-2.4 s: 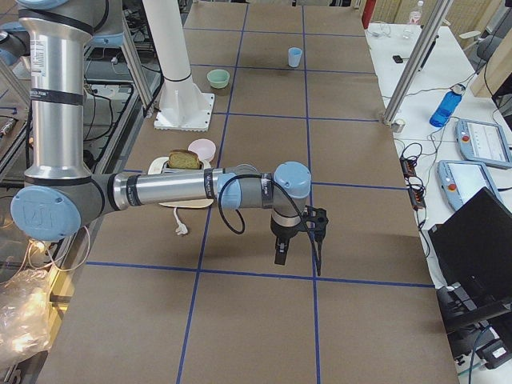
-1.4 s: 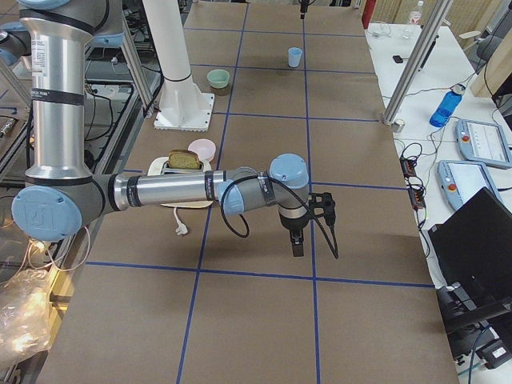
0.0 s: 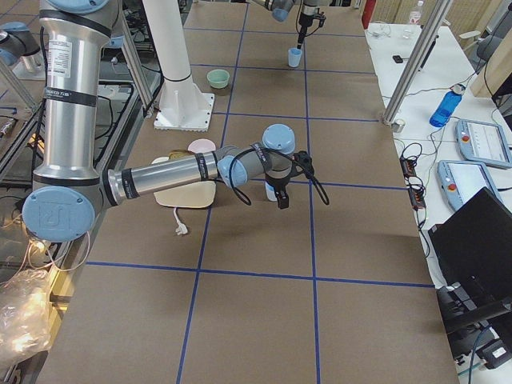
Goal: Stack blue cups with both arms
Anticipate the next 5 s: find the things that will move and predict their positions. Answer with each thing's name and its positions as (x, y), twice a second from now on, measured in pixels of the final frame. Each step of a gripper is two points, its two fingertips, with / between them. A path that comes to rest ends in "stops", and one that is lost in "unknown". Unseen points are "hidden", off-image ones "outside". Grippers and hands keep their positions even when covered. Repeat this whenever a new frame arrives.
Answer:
light blue cup: (294, 57) (294, 57) (294, 57) (295, 56) (293, 67) (290, 80) (287, 90) (284, 97) (282, 102) (281, 105) (280, 108)
left gripper: (284, 209)/(282, 204) (283, 207)/(280, 202) (281, 206)/(279, 201) (280, 204)/(278, 199) (285, 202)/(282, 197) (290, 199)/(287, 195) (292, 197)/(289, 193) (291, 195)/(288, 191) (290, 195)/(287, 191) (289, 197)/(285, 192) (287, 198)/(283, 193)
right gripper: (298, 50)/(299, 48) (297, 51)/(298, 49) (297, 52)/(297, 50) (297, 52)/(297, 50) (293, 62)/(294, 60) (289, 75)/(290, 72) (285, 84)/(286, 82) (282, 91)/(284, 89) (280, 96)/(282, 94) (280, 99)/(281, 96) (279, 102)/(280, 99)

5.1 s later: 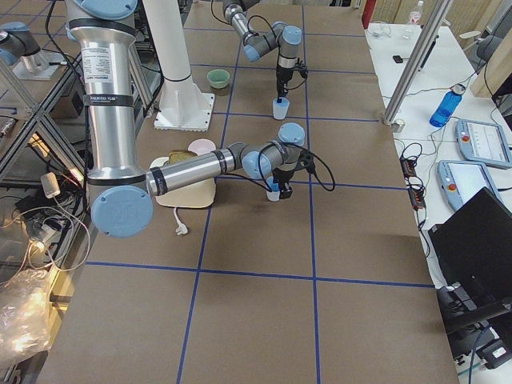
light blue cup: (274, 189) (274, 189) (274, 189) (274, 188) (277, 182) (278, 155) (279, 128) (280, 104) (280, 99) stops
left gripper: (286, 198)/(282, 194) (285, 197)/(281, 193) (284, 196)/(280, 192) (284, 194)/(280, 191) (286, 189)/(282, 186) (286, 161)/(283, 158) (286, 134)/(283, 131) (285, 109)/(283, 106) (285, 103)/(282, 101) stops
right gripper: (279, 103)/(280, 100) (282, 101)/(283, 98) (285, 99)/(286, 96) (290, 95)/(290, 92) (301, 78)/(302, 75) (303, 64)/(304, 61) (305, 50)/(306, 47) (306, 38)/(307, 35) (303, 39)/(303, 37) stops

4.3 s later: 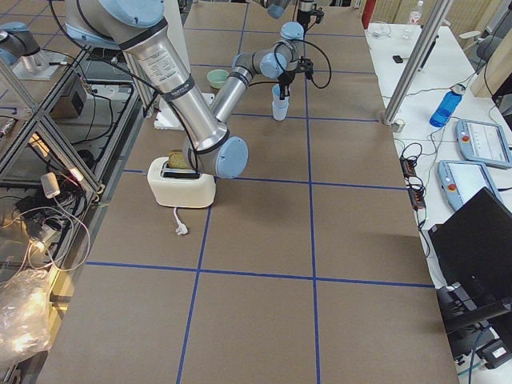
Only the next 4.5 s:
light blue cup: (280, 96) (280, 96) (279, 96) (279, 97) (280, 100) (280, 104) (280, 106) hidden hidden (280, 106)
left gripper: (284, 99)/(282, 98) (283, 99)/(281, 98) (283, 99)/(281, 98) (283, 100)/(281, 98) (284, 104)/(282, 101) (286, 108)/(284, 105) (290, 114)/(288, 110) (303, 136)/(302, 133) (318, 163)/(318, 159) (295, 220)/(295, 216)
right gripper: (301, 40)/(302, 38) (301, 40)/(302, 38) (301, 40)/(302, 38) (301, 40)/(302, 38) (301, 40)/(302, 38) (301, 40)/(302, 38) (302, 40)/(303, 37) (303, 36)/(304, 33) (305, 30)/(305, 28) outside

